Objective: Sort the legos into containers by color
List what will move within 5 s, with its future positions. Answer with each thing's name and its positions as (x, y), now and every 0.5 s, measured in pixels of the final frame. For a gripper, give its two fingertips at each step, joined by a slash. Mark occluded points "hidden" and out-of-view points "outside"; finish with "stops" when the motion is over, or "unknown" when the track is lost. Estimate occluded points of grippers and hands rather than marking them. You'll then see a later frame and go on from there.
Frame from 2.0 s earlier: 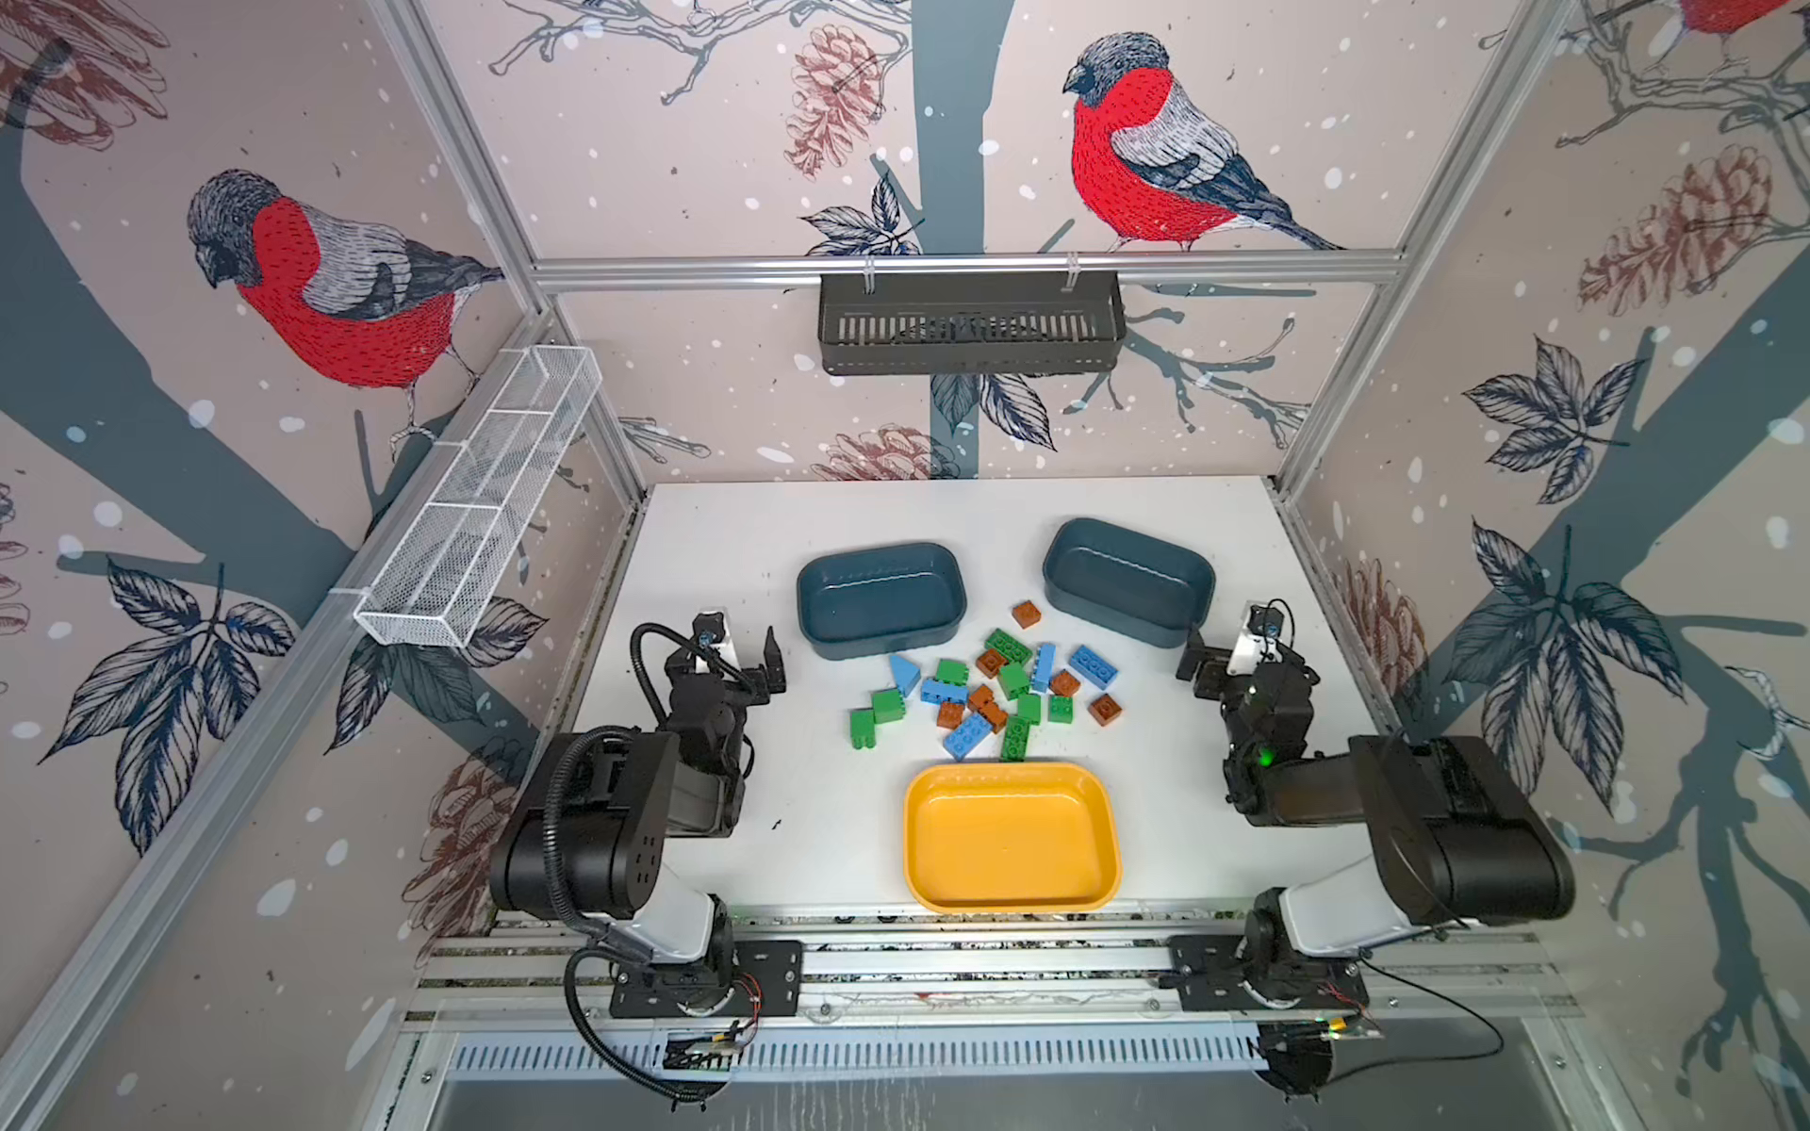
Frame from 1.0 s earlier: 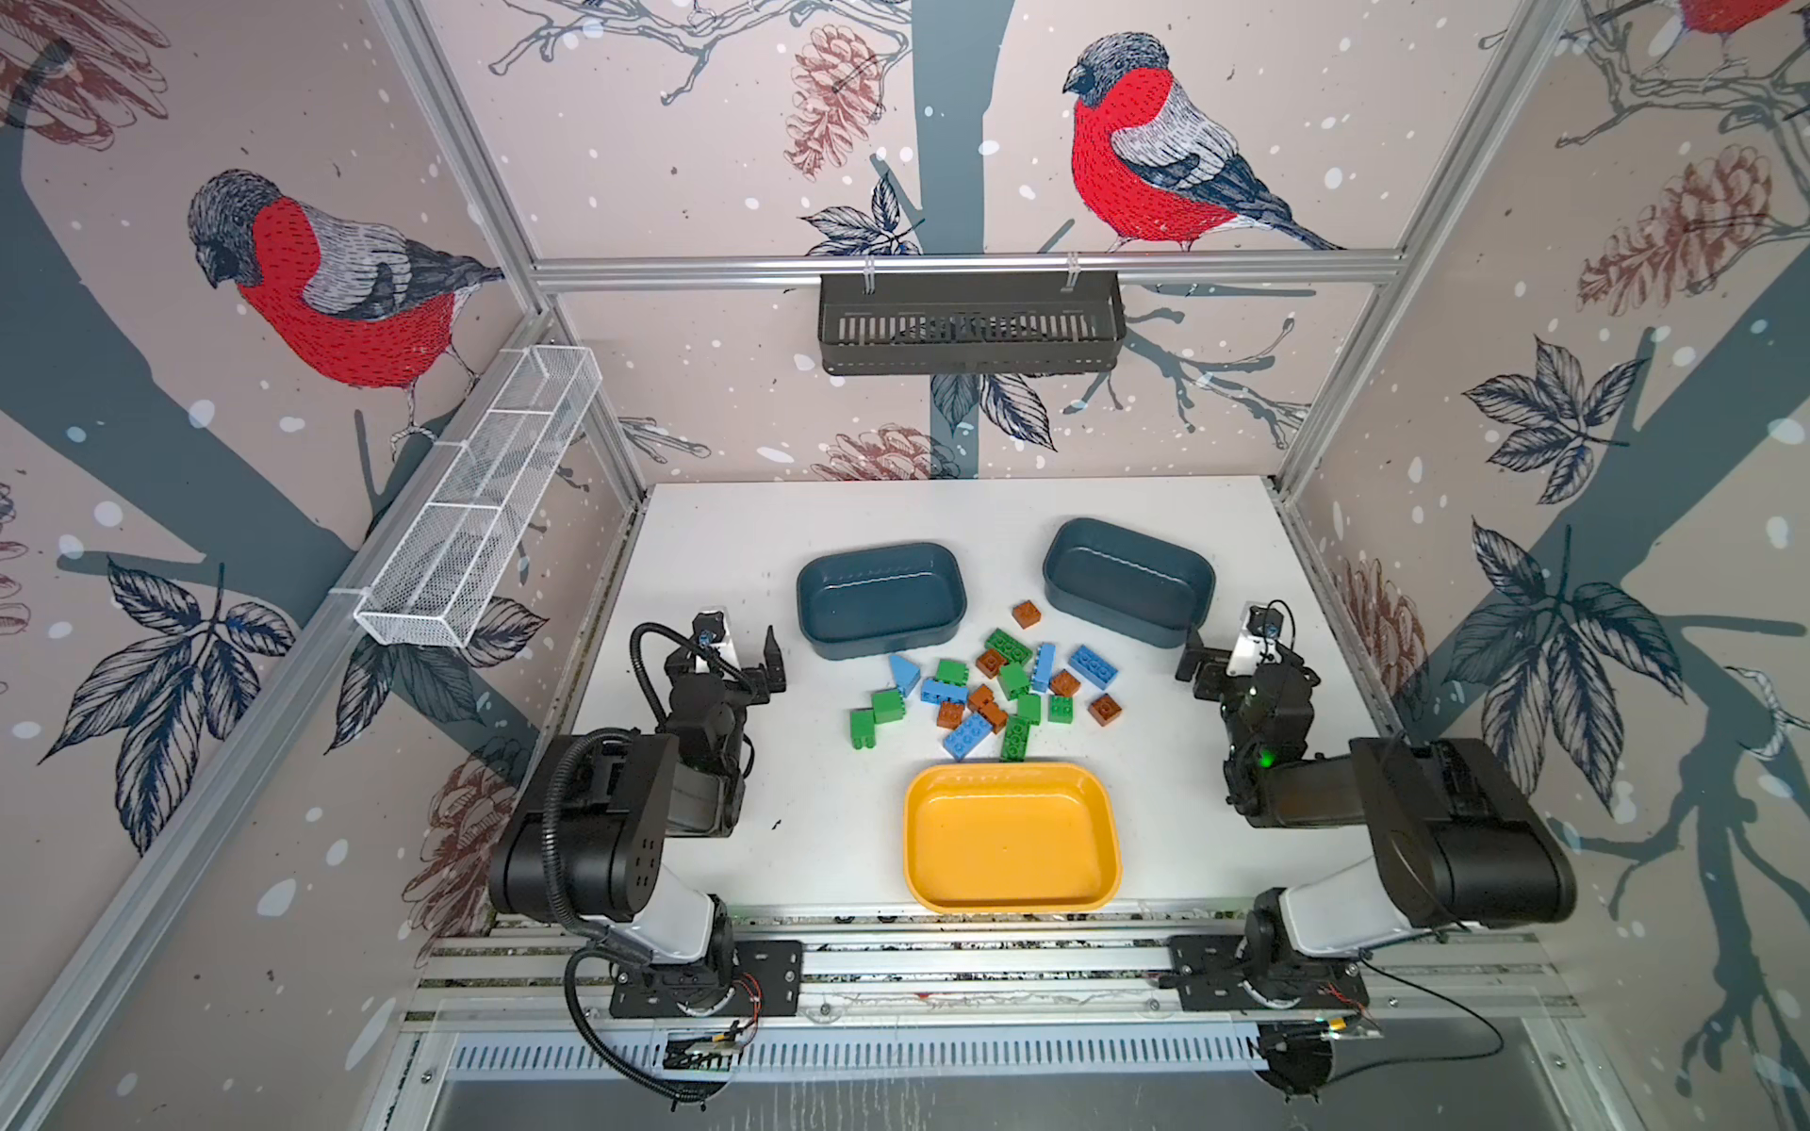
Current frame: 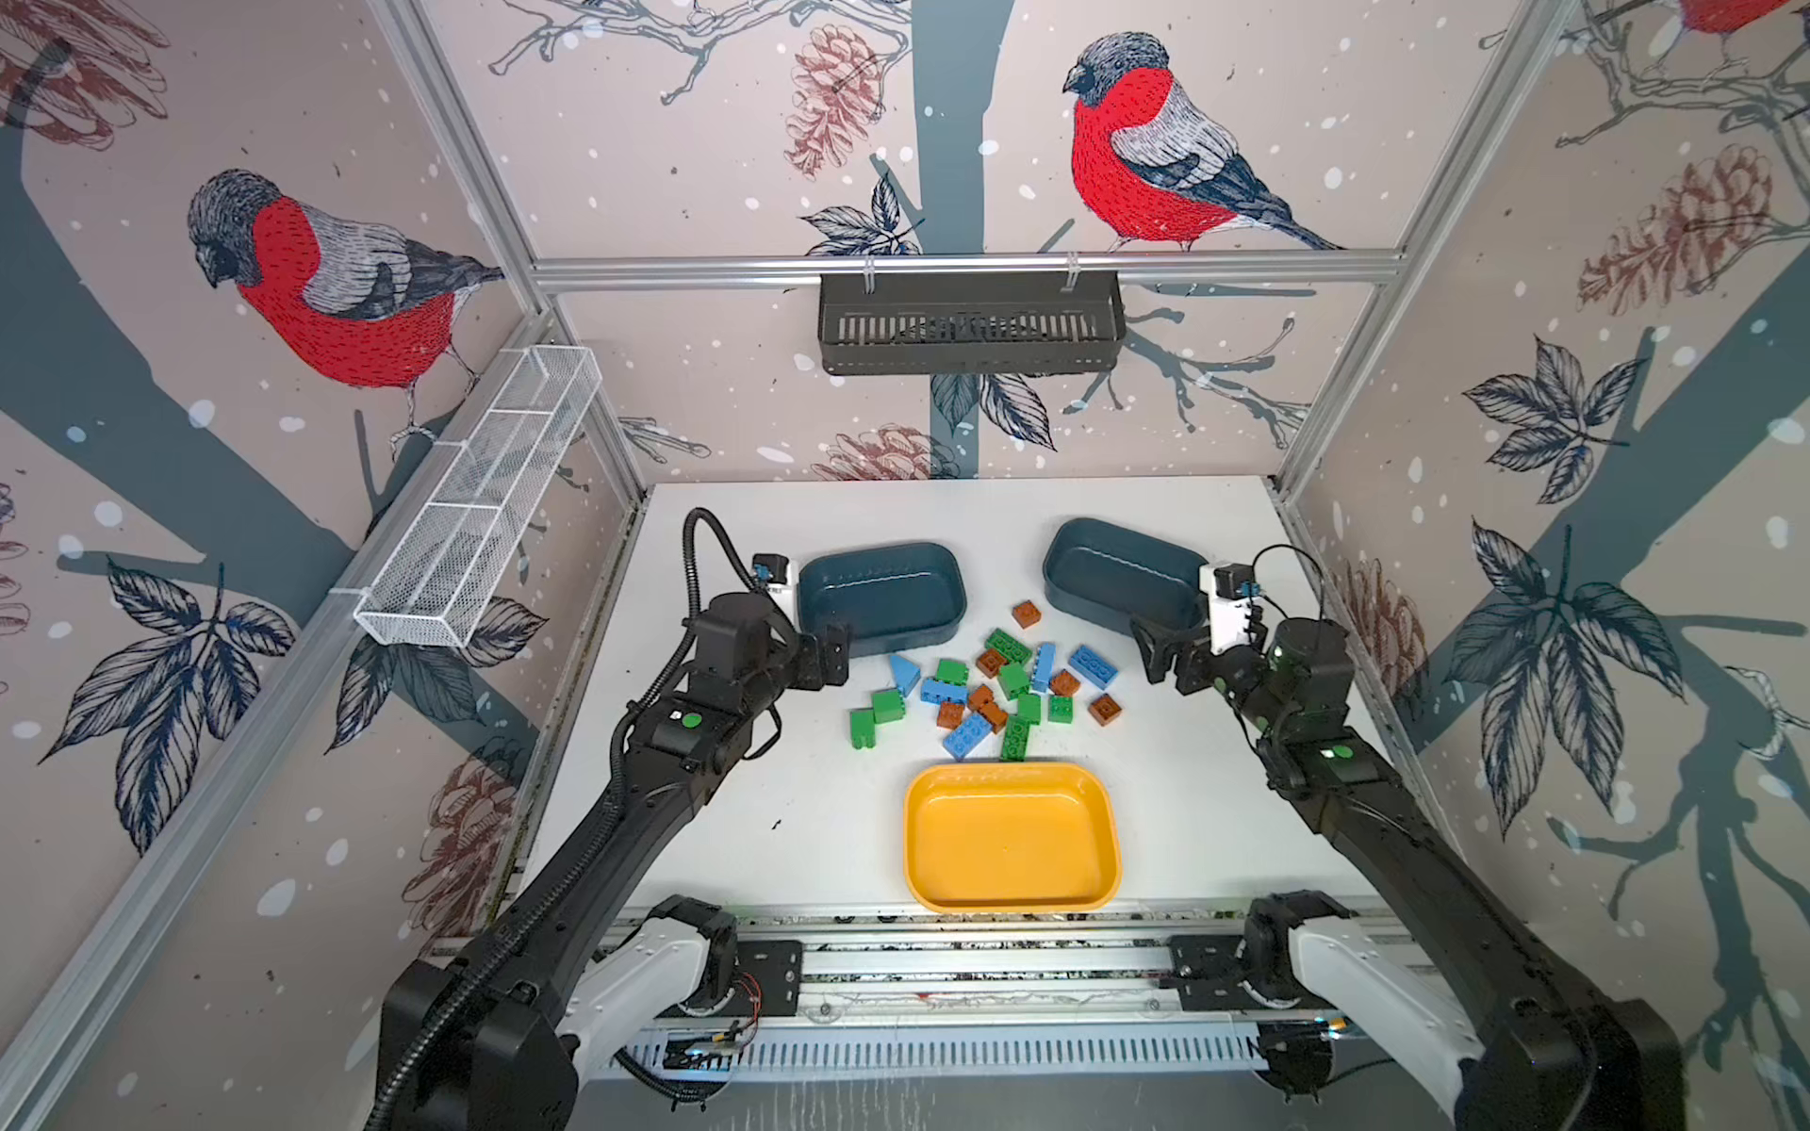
robot's left gripper: (783, 623)/(850, 627) (831, 725)/(886, 723) (845, 733)/(882, 732) (844, 723)/(867, 722) (836, 615)/(859, 615) (825, 603)/(853, 604) (826, 603)/(874, 611) (877, 694)/(903, 727) stops
robot's right gripper: (1132, 620)/(1197, 601) (1077, 694)/(1126, 657) (1075, 708)/(1124, 668) (1080, 711)/(1130, 672) (1064, 684)/(1107, 639) (1047, 690)/(1086, 643) (1048, 692)/(1089, 644) (1053, 696)/(1094, 649) (1056, 705)/(1097, 656) stops

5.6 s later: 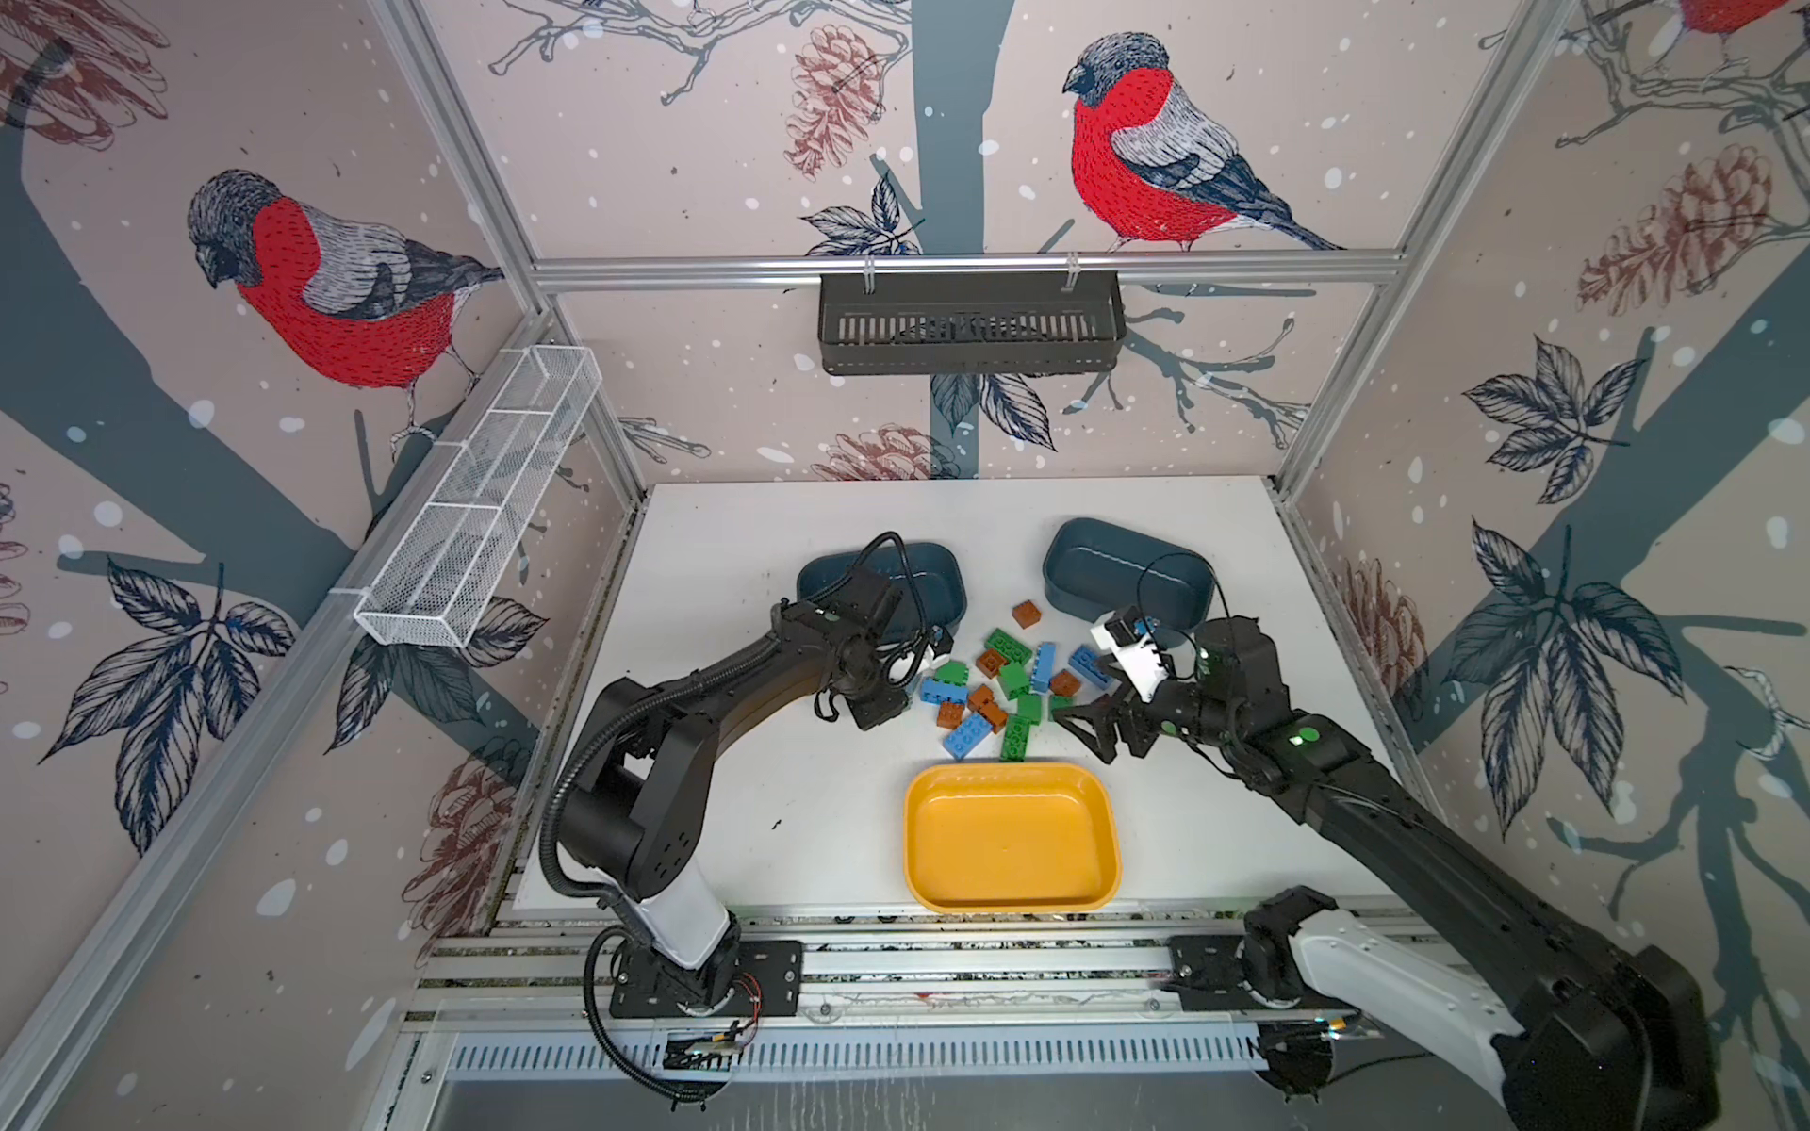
robot's left gripper: (888, 694)/(897, 712) (852, 600)/(870, 611) (814, 594)/(834, 598) (804, 578)/(838, 583) (840, 617)/(884, 621) (889, 674)/(932, 673) (886, 671)/(929, 667) (871, 675)/(914, 672) (840, 692)/(886, 689) (857, 692)/(897, 681) (855, 695)/(886, 686)

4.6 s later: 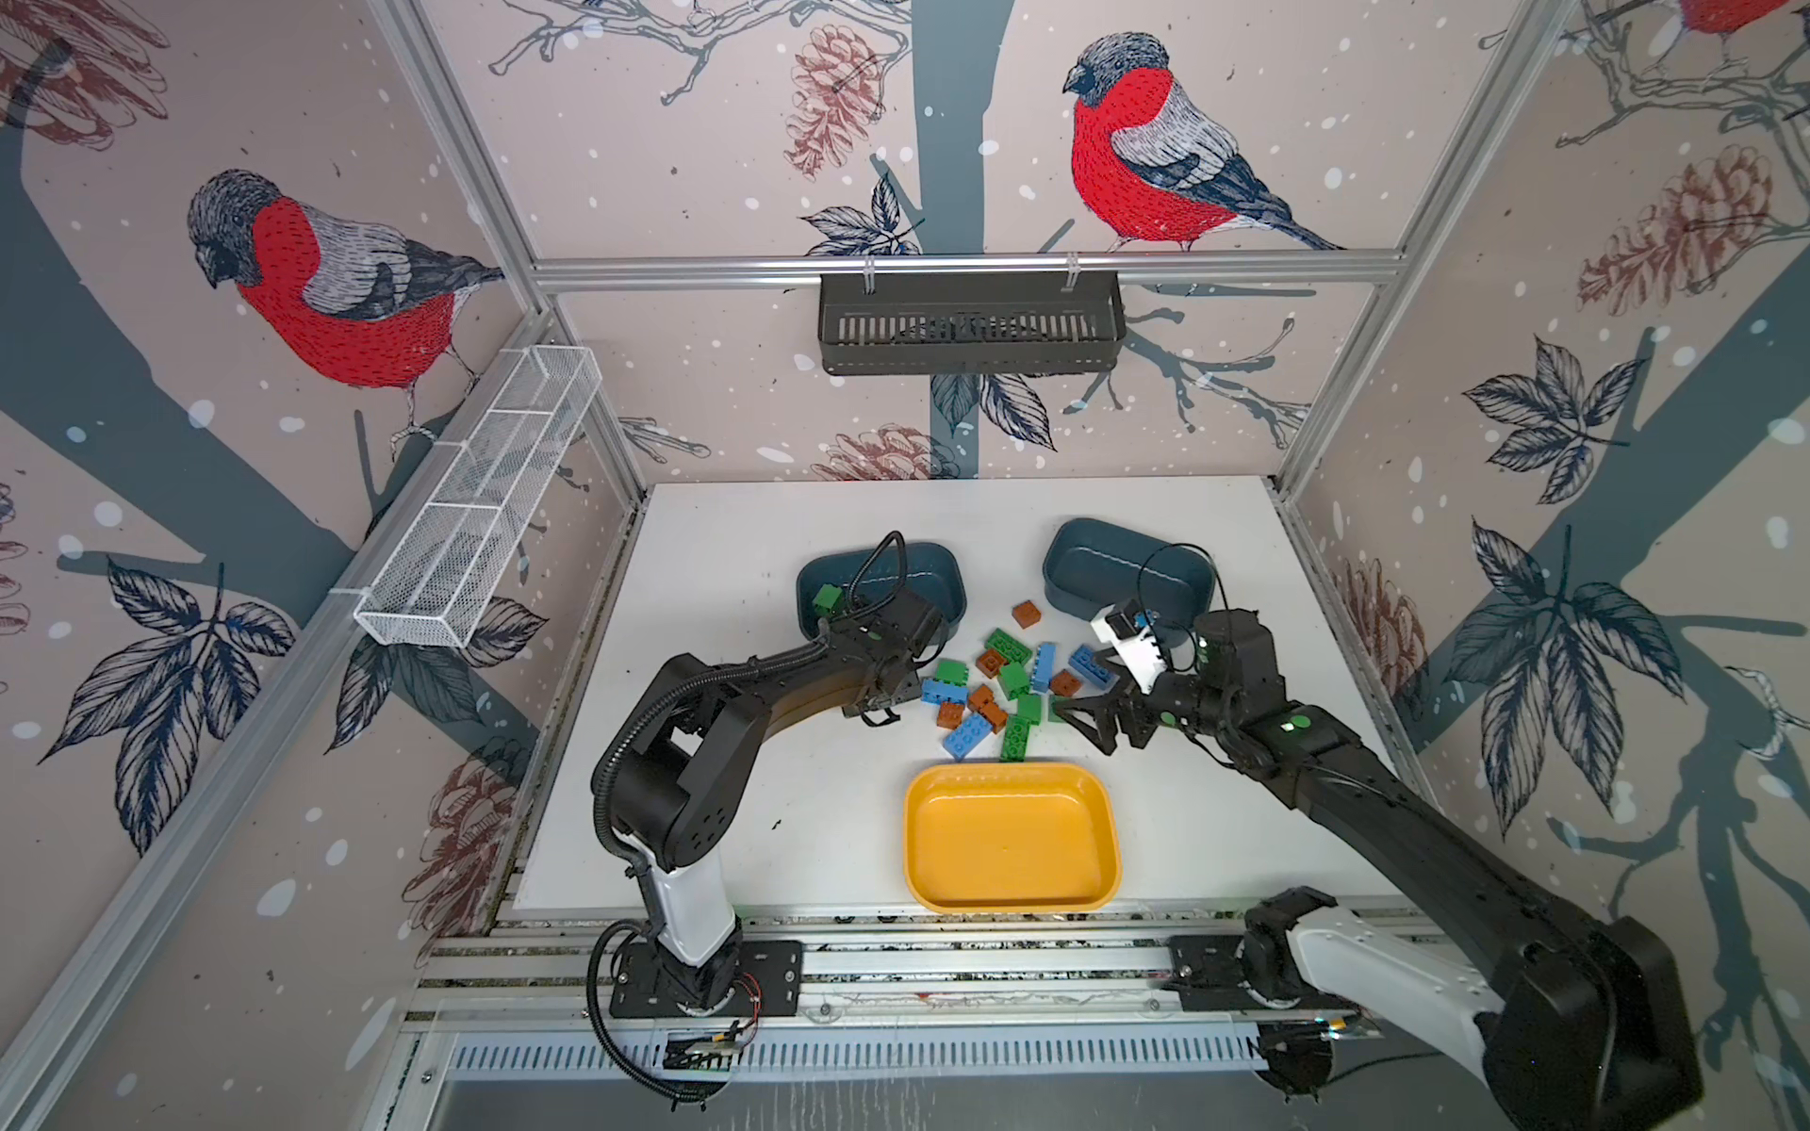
robot's left gripper: (858, 693)/(896, 681) (856, 694)/(885, 686) (857, 686)/(885, 679) (888, 692)/(918, 688) (991, 575)/(1020, 575) (1056, 562)/(1081, 564) (1055, 551)/(1096, 556) (1023, 557)/(1069, 575) (964, 611)/(996, 643) (962, 627)/(986, 664) (950, 646)/(973, 681)
robot's right gripper: (1055, 706)/(1093, 660) (1056, 707)/(1094, 661) (1056, 710)/(1094, 664) (1058, 702)/(1096, 656) (1098, 660)/(1146, 629) (1128, 637)/(1186, 617) (1131, 634)/(1190, 615) (1128, 637)/(1185, 616) (1111, 651)/(1165, 624) (1100, 662)/(1152, 634) (1098, 667)/(1148, 638)

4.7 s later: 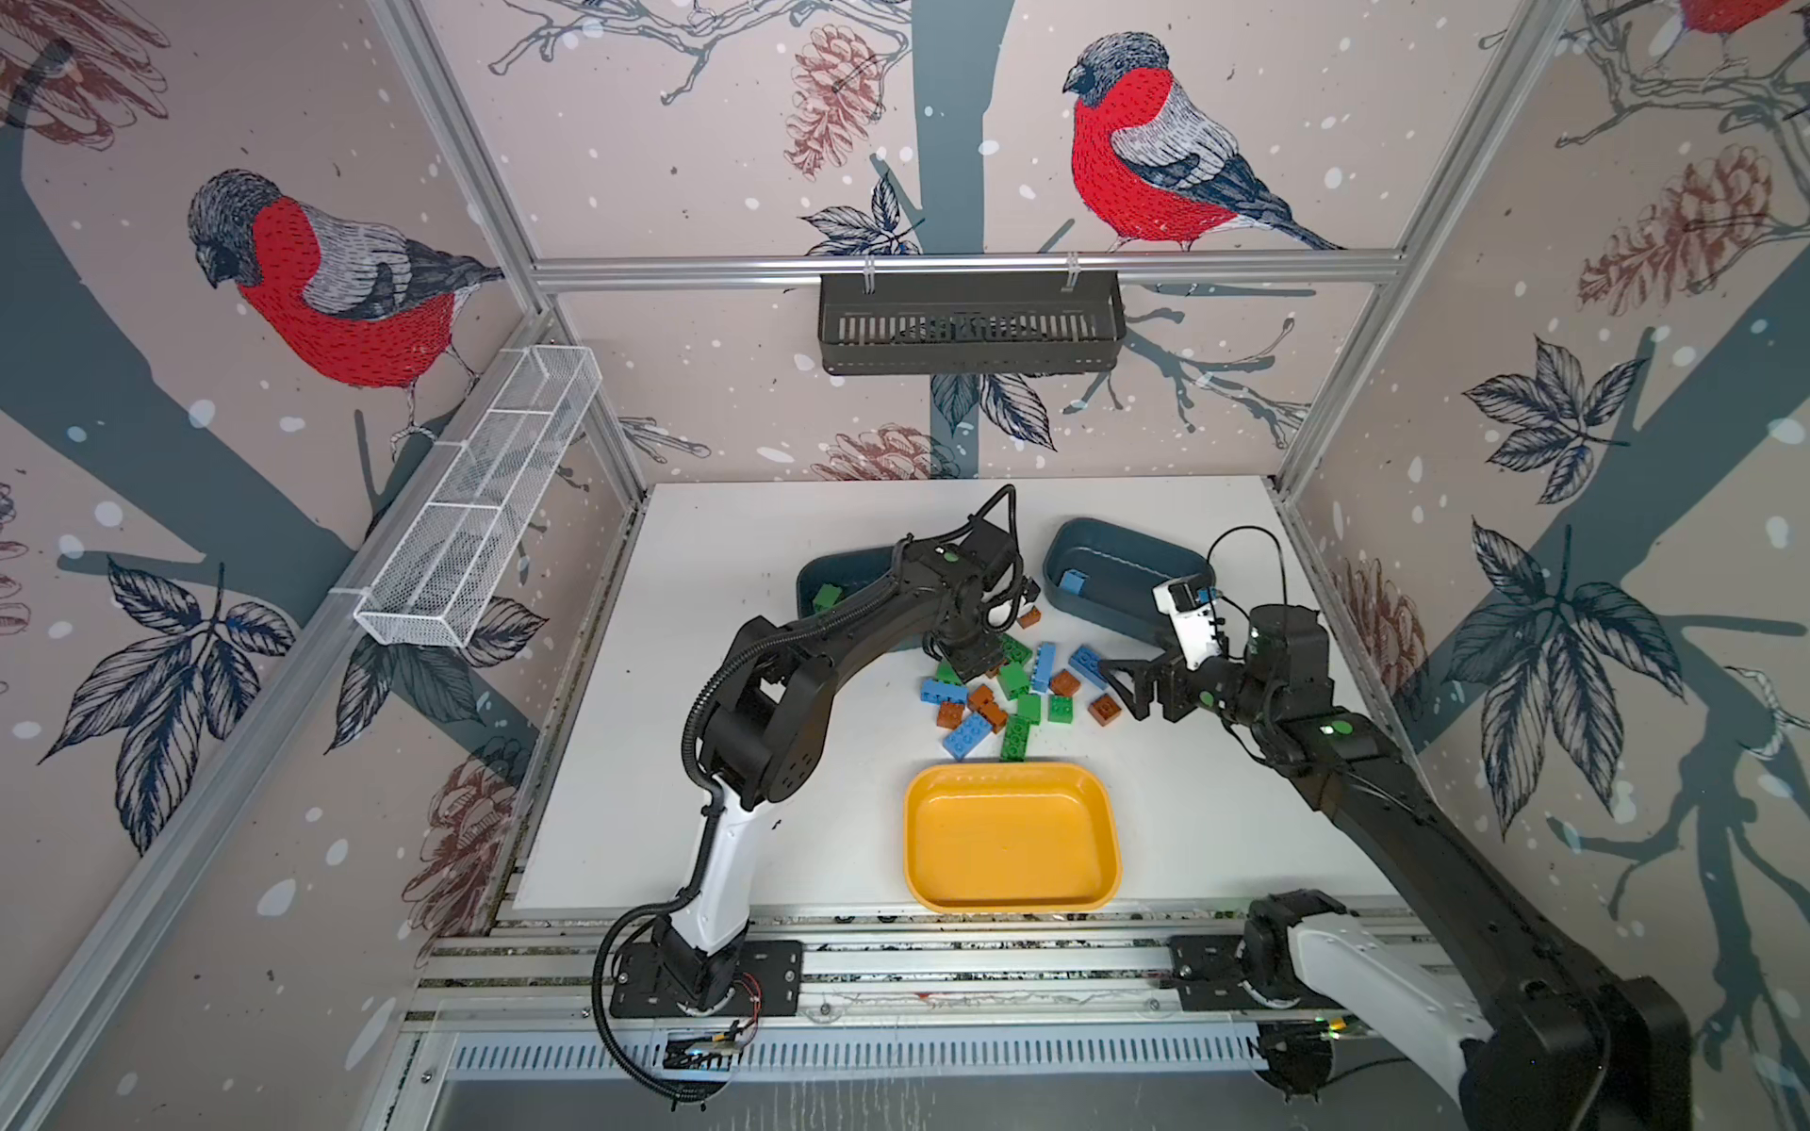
green lego brick: (950, 670) hidden hidden hidden hidden hidden hidden hidden (851, 591) hidden hidden
robot's left gripper: (958, 638)/(982, 673) (951, 645)/(973, 680) (946, 662)/(967, 695) (941, 668)/(955, 691) (950, 662)/(966, 686) (955, 668)/(966, 685) (918, 602)/(934, 614) (856, 566)/(875, 571) (840, 582)/(871, 589) (836, 588)/(878, 596) (887, 677)/(932, 669)
robot's right gripper: (1100, 666)/(1150, 637) (1096, 668)/(1147, 639) (1095, 669)/(1145, 640) (1091, 671)/(1140, 641) (1088, 671)/(1137, 641) (1088, 671)/(1137, 640) (1058, 680)/(1097, 640) (1020, 683)/(1054, 639) stops

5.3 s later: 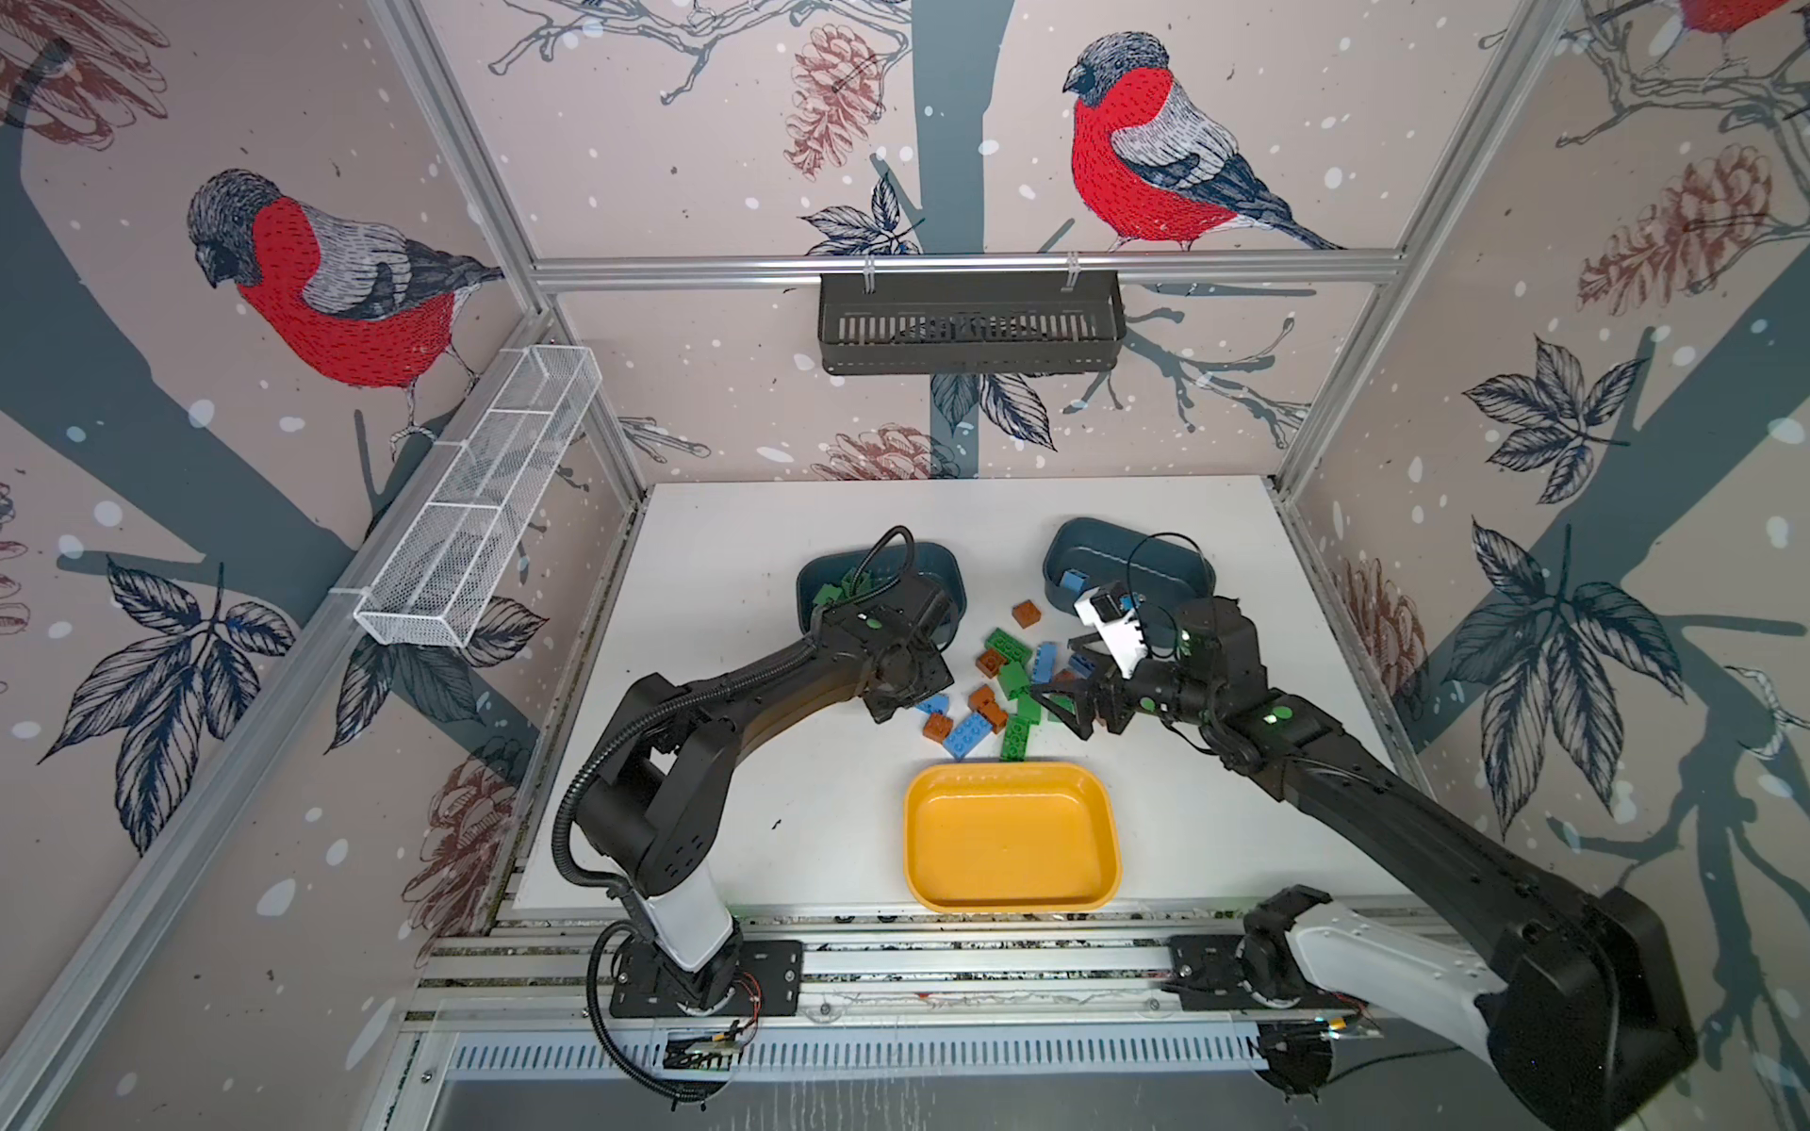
long blue lego brick: (925, 696) hidden hidden (925, 693) hidden hidden hidden (1083, 582) stops
robot's left gripper: (896, 701)/(937, 679) (910, 713)/(940, 690) (924, 702)/(942, 686) (922, 677)/(935, 668) (981, 584)/(996, 579) (1056, 547)/(1071, 545) (1080, 542)/(1094, 545) (1068, 518)/(1103, 530) (1027, 538)/(1070, 559) (935, 649)/(981, 665) (909, 713)/(951, 726)
robot's right gripper: (1032, 690)/(1070, 646) (1041, 688)/(1080, 646) (1044, 689)/(1085, 648) (1048, 688)/(1089, 648) (1083, 656)/(1131, 624) (1123, 629)/(1181, 609) (1130, 631)/(1190, 612) (1131, 635)/(1190, 617) (1128, 638)/(1186, 619) (1111, 657)/(1164, 634) (1085, 683)/(1132, 652)

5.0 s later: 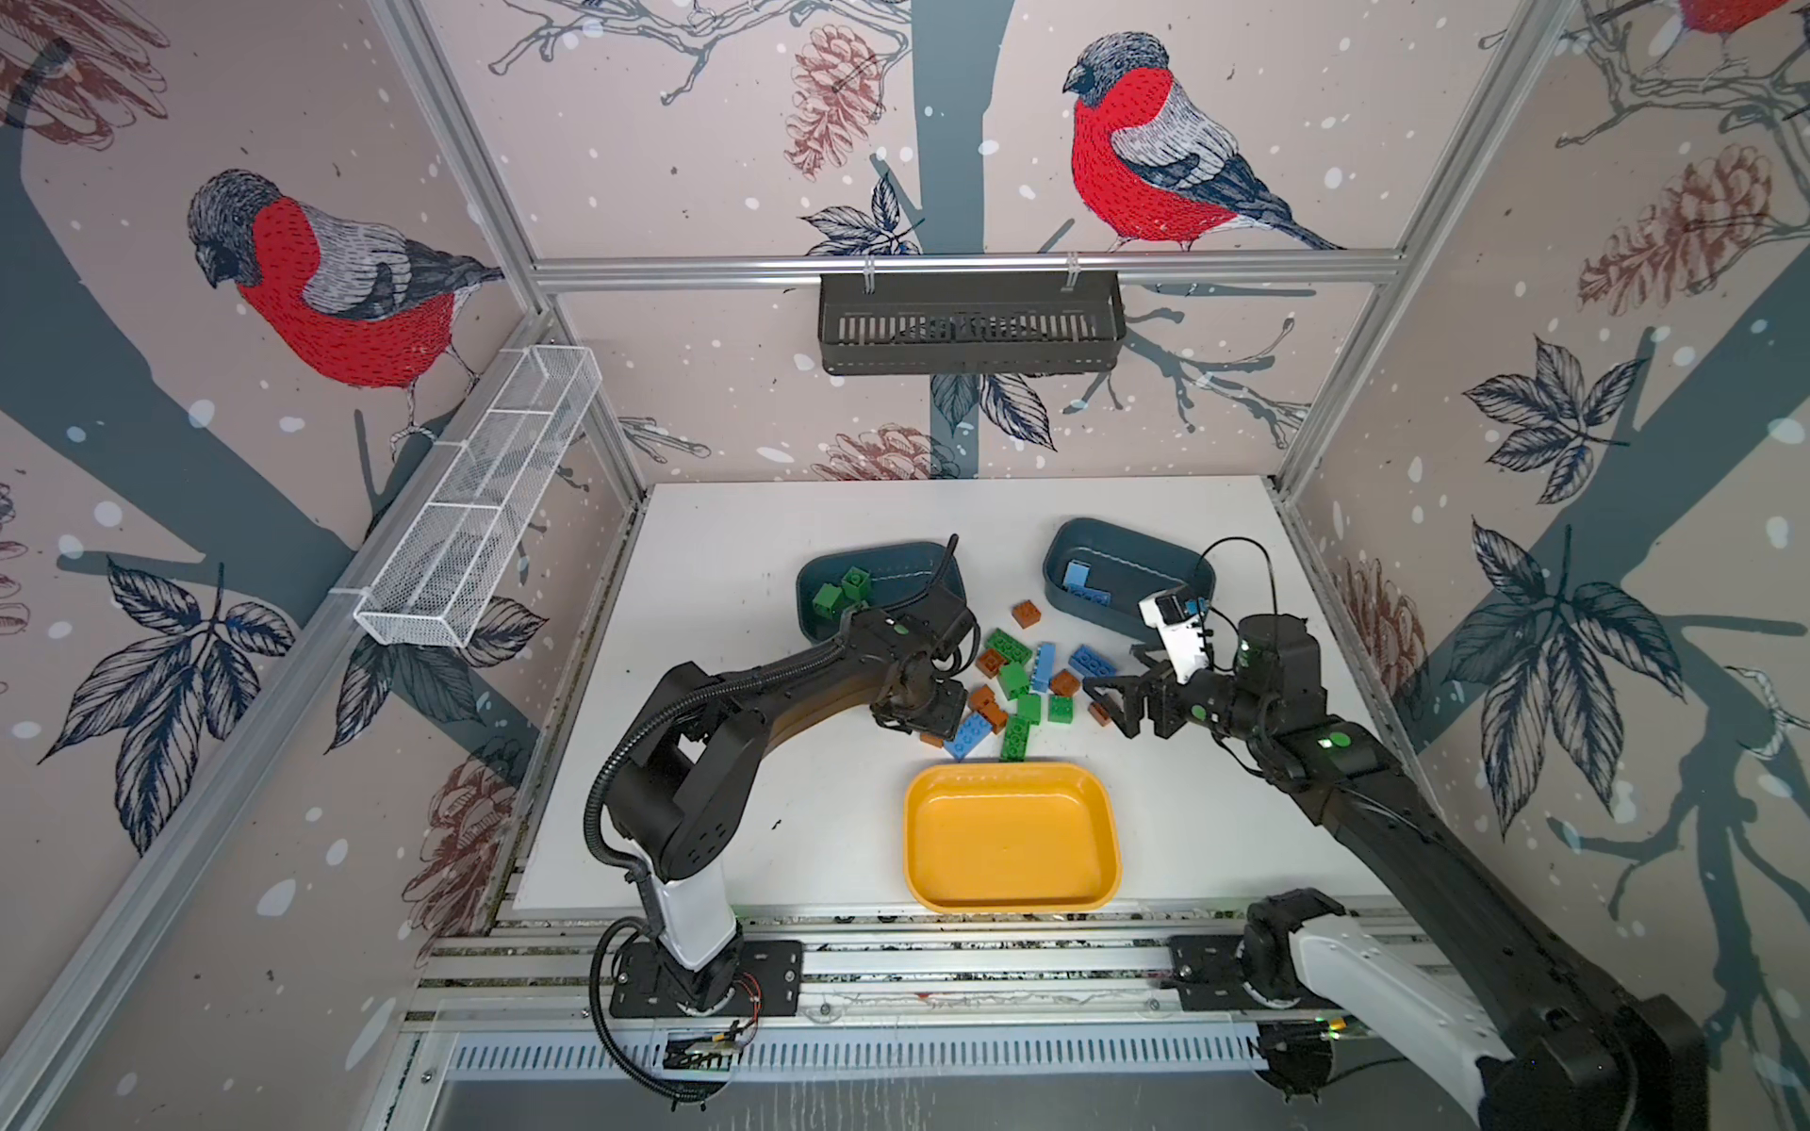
small brown lego brick: (933, 729) (932, 731) (930, 731) (928, 729) (928, 729) (928, 729) (928, 729) hidden (925, 729) (926, 767) (927, 805)
robot's left gripper: (909, 713)/(951, 726) (923, 719)/(958, 730) (918, 709)/(954, 721) (912, 721)/(949, 733) (927, 710)/(965, 725) (929, 693)/(960, 709) (926, 697)/(958, 711) (912, 732)/(942, 746) (922, 722)/(941, 730) (931, 702)/(951, 711) (924, 812)/(945, 821)
robot's right gripper: (1085, 683)/(1132, 652) (1082, 689)/(1129, 658) (1082, 691)/(1128, 660) (1079, 694)/(1124, 663) (1076, 699)/(1121, 668) (1071, 702)/(1115, 671) (1052, 714)/(1094, 681) stops

